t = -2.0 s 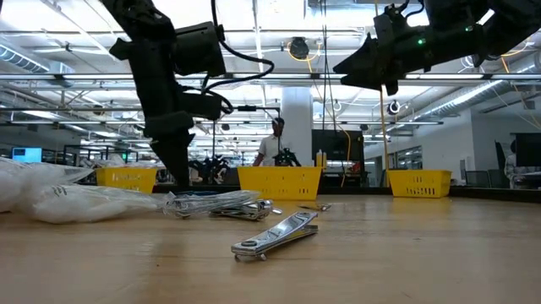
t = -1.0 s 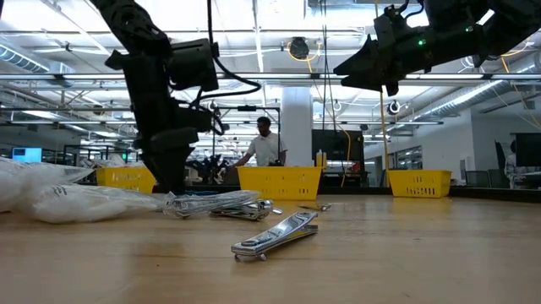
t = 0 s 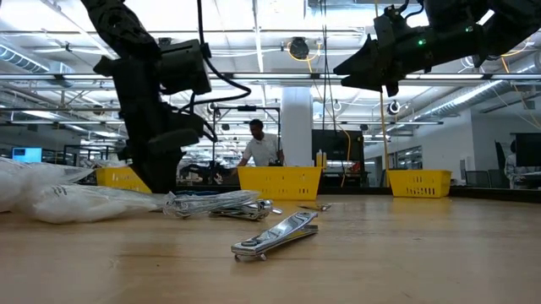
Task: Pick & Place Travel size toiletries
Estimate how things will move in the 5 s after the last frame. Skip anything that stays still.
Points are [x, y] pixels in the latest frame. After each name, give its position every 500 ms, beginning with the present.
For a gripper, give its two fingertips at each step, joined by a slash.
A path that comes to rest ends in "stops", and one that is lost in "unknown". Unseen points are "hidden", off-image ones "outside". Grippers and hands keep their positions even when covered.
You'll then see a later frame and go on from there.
dark slim toiletry brush: hidden [159, 177] [223, 91] [276, 24] [283, 30] [283, 34] [284, 37] [329, 76] [385, 123] [419, 151] [417, 152]
robot's left gripper: [154, 205]/[159, 207] [168, 181]/[168, 181] [223, 75]/[223, 74] [284, 30]/[284, 29] [285, 36]/[285, 36] [284, 41]/[284, 40] [284, 41]/[285, 39] [264, 51]/[272, 43] [234, 73]/[245, 71] [232, 86]/[244, 84] [234, 98]/[247, 98]
robot's right gripper: [333, 73]/[339, 84] [333, 74]/[339, 84] [331, 66]/[336, 78] [314, 24]/[314, 39] [288, 11]/[287, 32] [279, 18]/[279, 31] [278, 26]/[278, 28] [286, 99]/[286, 100] [383, 137]/[385, 137] [417, 147]/[421, 147] [410, 147]/[429, 147]

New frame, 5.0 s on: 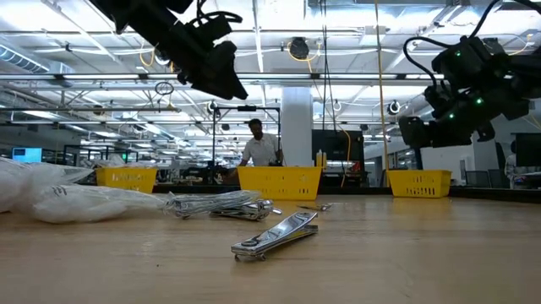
dark slim toiletry brush: hidden hidden hidden hidden hidden hidden hidden [205, 145] [272, 19] [306, 26] [330, 36]
robot's left gripper: [234, 98]/[247, 98] [233, 99]/[246, 99] [232, 101]/[245, 100] [225, 109]/[237, 110] [187, 157]/[195, 155] [174, 211]/[182, 217] [158, 219]/[160, 221] [181, 156]/[181, 156] [267, 33]/[267, 32] [302, 43]/[302, 43] [328, 54]/[328, 53]
robot's right gripper: [410, 147]/[429, 147] [413, 146]/[430, 144] [401, 147]/[417, 150] [376, 123]/[387, 130] [369, 111]/[377, 120] [368, 108]/[377, 118] [368, 108]/[376, 118] [368, 107]/[376, 118] [361, 59]/[361, 72] [330, 39]/[329, 52] [317, 36]/[315, 49]

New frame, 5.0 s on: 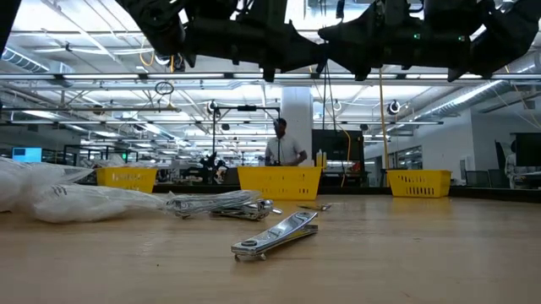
dark slim toiletry brush: [330, 36] [330, 36] [331, 73] [403, 130] [419, 149] [415, 149] hidden hidden hidden hidden hidden
robot's left gripper: [328, 54]/[328, 53] [327, 53]/[327, 53] [313, 68]/[319, 62] [264, 61]/[274, 52] [264, 76]/[274, 71] [253, 90]/[263, 86] [253, 90]/[262, 86] [183, 133]/[194, 131] [89, 189]/[119, 187] [78, 219]/[111, 219] [90, 212]/[92, 212]
robot's right gripper: [317, 36]/[315, 49] [317, 36]/[317, 38] [319, 74]/[319, 75] [396, 135]/[397, 135] [407, 151]/[415, 150] [389, 137]/[412, 140] [406, 153]/[427, 148] [392, 140]/[411, 141] [387, 137]/[405, 141] [384, 132]/[401, 136] [382, 130]/[399, 134]

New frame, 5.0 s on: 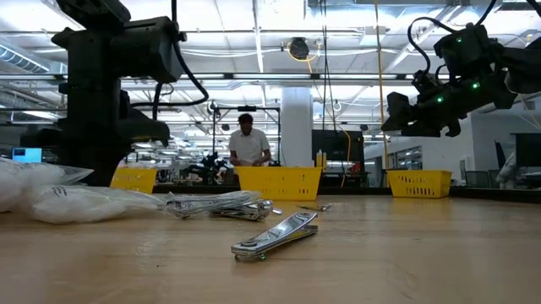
dark slim toiletry brush: hidden [218, 97] [300, 50] [325, 58] [334, 60] [336, 81] [369, 113] [407, 142] [413, 161] [405, 175] [405, 175]
robot's left gripper: [90, 212]/[92, 212] [220, 105]/[220, 104] [303, 58]/[303, 58] [331, 66]/[331, 66] [336, 66]/[336, 65] [332, 71]/[336, 64] [257, 65]/[272, 62] [208, 104]/[222, 109] [205, 108]/[217, 115] [196, 113]/[208, 120] [208, 141]/[215, 142]
robot's right gripper: [382, 130]/[399, 134] [365, 109]/[376, 119] [353, 58]/[352, 72] [325, 49]/[322, 65] [321, 49]/[319, 57] [319, 61]/[319, 62] [374, 137]/[375, 137] [402, 144]/[404, 144] [390, 149]/[407, 147] [372, 108]/[387, 114] [340, 79]/[337, 96]

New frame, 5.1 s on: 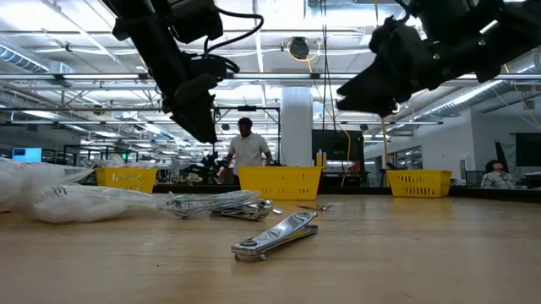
silver nail clipper: [249, 203] [249, 203] [249, 203] [249, 203] [249, 203] [250, 201] [250, 200] [250, 148] [250, 95] [267, 126] [265, 163]
robot's left gripper: [207, 143]/[215, 143] [213, 140]/[221, 140] [227, 129]/[232, 125] [236, 145]/[243, 136] [233, 186]/[244, 183] [227, 217]/[245, 219] [214, 219]/[224, 222] [219, 194]/[220, 194] [240, 100]/[241, 100] [271, 127]/[271, 126] [260, 172]/[263, 171]
robot's right gripper: [334, 94]/[333, 108] [316, 104]/[313, 115] [320, 111]/[317, 121] [319, 113]/[316, 122] [316, 114]/[315, 124] [317, 117]/[316, 126] [317, 117]/[316, 126] [319, 112]/[319, 122] [334, 94]/[332, 107] stops

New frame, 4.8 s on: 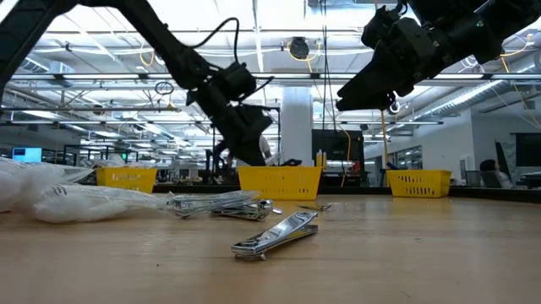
small silver nail clipper: [314, 207] [314, 207] [314, 207] [314, 207] [314, 207] [310, 207] [303, 209] [303, 209] [298, 208] [274, 207] [262, 206]
robot's left gripper: [264, 167]/[264, 167] [263, 166]/[272, 163] [259, 103]/[268, 97] [244, 51]/[251, 42] [238, 65]/[245, 58] [237, 67]/[244, 60] [235, 69]/[242, 63] [233, 72]/[240, 65] stops
robot's right gripper: [335, 98]/[333, 110] [335, 98]/[333, 110] [319, 107]/[322, 118] [296, 181]/[315, 180] [318, 223]/[333, 220] [321, 221]/[323, 221] [290, 148]/[290, 148] [301, 196]/[309, 196] [318, 235]/[324, 233] [331, 264]/[331, 264] [308, 191]/[308, 191]

